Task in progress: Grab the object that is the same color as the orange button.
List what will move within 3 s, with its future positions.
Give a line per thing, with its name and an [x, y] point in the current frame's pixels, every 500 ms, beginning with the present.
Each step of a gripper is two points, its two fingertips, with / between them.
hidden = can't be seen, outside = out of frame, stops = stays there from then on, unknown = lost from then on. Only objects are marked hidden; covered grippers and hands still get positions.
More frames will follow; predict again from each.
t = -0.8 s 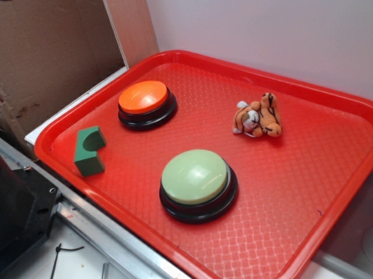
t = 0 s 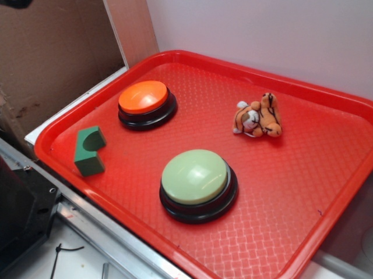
orange plush tiger: [258, 117] [258, 117] [258, 117] [256, 117] [245, 119] [227, 104] [175, 24]
robot's right gripper: outside/[37, 5] [140, 23]/[154, 46] [246, 73]/[256, 98] [279, 114]/[284, 142] [266, 133]/[270, 154] [239, 113]/[248, 131] [174, 34]/[195, 43]

